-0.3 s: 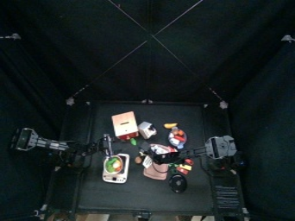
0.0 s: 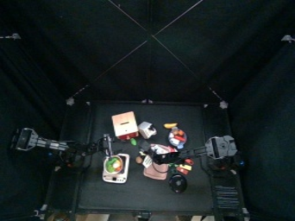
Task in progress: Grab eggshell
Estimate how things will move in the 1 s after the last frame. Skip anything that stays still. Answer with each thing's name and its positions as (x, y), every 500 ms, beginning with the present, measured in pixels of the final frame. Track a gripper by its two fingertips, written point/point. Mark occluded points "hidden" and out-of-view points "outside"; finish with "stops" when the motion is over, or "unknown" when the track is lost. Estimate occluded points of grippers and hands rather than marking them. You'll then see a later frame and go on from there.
right gripper: (145, 166)/(156, 152) (166, 156)/(180, 149) (175, 143)/(188, 137)

